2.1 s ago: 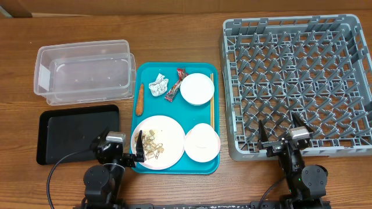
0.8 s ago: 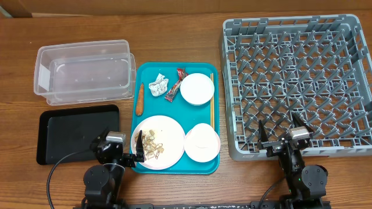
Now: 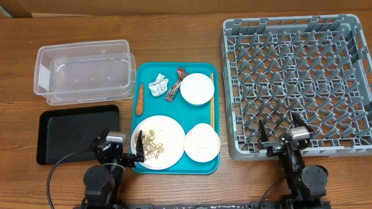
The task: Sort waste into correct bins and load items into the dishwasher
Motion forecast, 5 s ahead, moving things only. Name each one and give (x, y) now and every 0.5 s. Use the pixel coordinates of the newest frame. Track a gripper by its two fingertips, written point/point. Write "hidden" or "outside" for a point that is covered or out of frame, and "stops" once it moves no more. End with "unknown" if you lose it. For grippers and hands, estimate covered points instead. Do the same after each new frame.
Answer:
white cup: (202, 139) (202, 139) (202, 139) (202, 139) (202, 139) (202, 139) (202, 139) (202, 136) (196, 121) (182, 89) (188, 90)
robot's left gripper: (110, 128)/(140, 132) (110, 128)/(140, 132) (114, 115)/(148, 128) (121, 92)/(153, 104) (156, 99)/(181, 110) (158, 112)/(187, 121) (176, 127)/(197, 135) (191, 131)/(196, 133) (189, 119)/(189, 119) (176, 89)/(176, 89) (181, 91)/(181, 91)
robot's right gripper: (261, 121)/(293, 114) (260, 121)/(292, 114) (261, 120)/(292, 109) (258, 101)/(288, 94) (241, 99)/(266, 95) (251, 93)/(278, 100) (252, 92)/(279, 99) (252, 92)/(279, 99) (252, 92)/(279, 99) (218, 93)/(230, 84) (194, 104)/(200, 88)

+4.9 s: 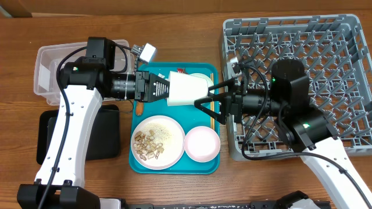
white cup: (187, 89) (189, 94) (200, 102) (240, 110) (268, 120) (264, 122) hidden hidden hidden (264, 122) (264, 122)
pink bowl: (202, 144) (202, 144) (202, 144) (202, 144) (202, 144) (202, 144) (202, 144) (200, 143) (198, 142) (196, 141) (238, 91)
robot's left gripper: (179, 90)/(179, 90) (184, 92)/(184, 92) (166, 96)/(179, 91) (115, 113)/(143, 104) (83, 132)/(118, 119) (75, 139)/(110, 125) (76, 137)/(111, 122) (77, 135)/(112, 121) (79, 133)/(113, 119) (80, 132)/(115, 118) (82, 130)/(116, 117)
robot's right gripper: (195, 104)/(204, 91) (195, 104)/(198, 92) (217, 94)/(226, 88) (268, 105)/(283, 112) (265, 115)/(289, 127) (227, 90)/(251, 90) (203, 138)/(223, 130) (202, 135)/(217, 123) (206, 135)/(211, 130) (208, 128)/(208, 128) (228, 94)/(228, 94)

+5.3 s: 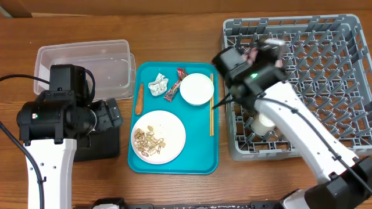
pink bowl: (263, 60) (296, 47) (296, 53) (296, 52) (293, 50) (281, 59) (273, 67) (269, 69) (266, 71) stops
white bowl: (197, 89) (197, 89) (197, 89) (197, 89) (197, 89) (197, 89) (197, 89) (197, 90) (196, 92) (194, 96) (225, 72)
robot's right gripper: (280, 73)/(280, 73) (309, 59)/(309, 59) (305, 62)/(305, 62) (305, 57)/(306, 57) (302, 55)/(302, 55) (272, 64)/(286, 60) (214, 64)/(235, 62) (199, 93)/(214, 98) (199, 103)/(210, 108) (208, 111)/(208, 111) (247, 73)/(247, 73)

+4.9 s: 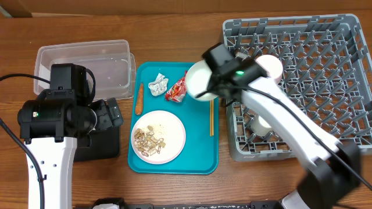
white bowl: (202, 80) (316, 37) (336, 49) (328, 59) hidden hidden (317, 65) stops
robot's right gripper: (229, 84)/(229, 84) (333, 55)/(333, 55) (349, 63)/(349, 63) (342, 66)/(342, 66) (307, 72)/(331, 72) (285, 50)/(316, 59) (219, 73)/(244, 69) (198, 105)/(205, 103) (205, 111)/(210, 110) (208, 112)/(212, 111) (209, 118)/(209, 118)

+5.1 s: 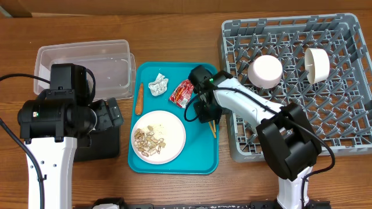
wooden chopstick: (206, 108) (223, 84) (238, 79) (239, 87) stops
wooden chopstick: (211, 102) (209, 102) (209, 102) (209, 102) (209, 102) (203, 104) (221, 62) (239, 85) stops
robot's right gripper: (209, 117)/(209, 117) (219, 76)/(219, 76) (231, 84)/(246, 83) (202, 92)/(216, 88) (207, 109)/(216, 107) (206, 112)/(206, 112) (224, 73)/(224, 73) (234, 77)/(246, 75) (232, 79)/(264, 76) (270, 99)/(310, 97) (295, 80)/(333, 85)

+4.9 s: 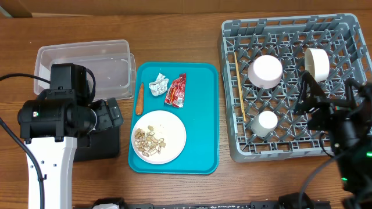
red wrapper: (176, 91) (176, 91) (176, 91) (176, 91) (176, 91) (176, 91) (176, 92) (173, 95) (172, 96) (174, 97) (175, 99)
robot's left gripper: (83, 129)/(117, 116) (83, 130)/(117, 116) (83, 130)/(117, 116) (83, 130)/(117, 116) (84, 123)/(117, 109) (139, 87)/(168, 81) (170, 91)/(189, 92) (169, 97)/(183, 99) (161, 87)/(181, 89) (152, 96)/(169, 97) (166, 101)/(173, 102)
robot's right gripper: (303, 75)/(344, 80) (269, 109)/(300, 110) (264, 118)/(292, 116) stops

